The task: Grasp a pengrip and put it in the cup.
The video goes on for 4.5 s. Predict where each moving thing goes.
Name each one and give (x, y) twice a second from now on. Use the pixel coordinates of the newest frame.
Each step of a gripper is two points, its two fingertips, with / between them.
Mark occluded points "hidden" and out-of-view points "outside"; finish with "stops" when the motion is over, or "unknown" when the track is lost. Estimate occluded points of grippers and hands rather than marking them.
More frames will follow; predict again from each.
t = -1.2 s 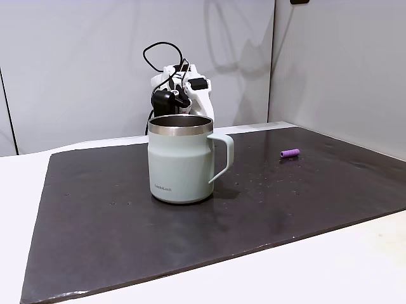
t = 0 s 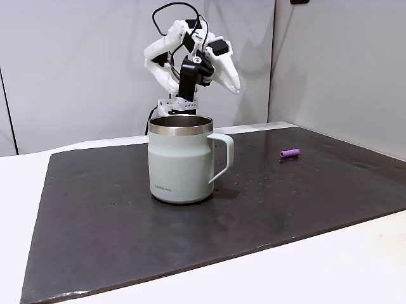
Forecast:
purple pen grip: (290, 153) (290, 153) (290, 153) (290, 153) (290, 153) (290, 142) (289, 112) (264, 71) (209, 69) (186, 72)
white robot gripper: (239, 89)/(237, 94) (272, 80)/(264, 87) (291, 110)/(280, 111) (294, 136)/(282, 133) (294, 156)/(282, 149) (293, 145)/(286, 141) (291, 113)/(286, 113) (267, 72)/(263, 74) (210, 71)/(210, 73) (187, 73)/(188, 77)

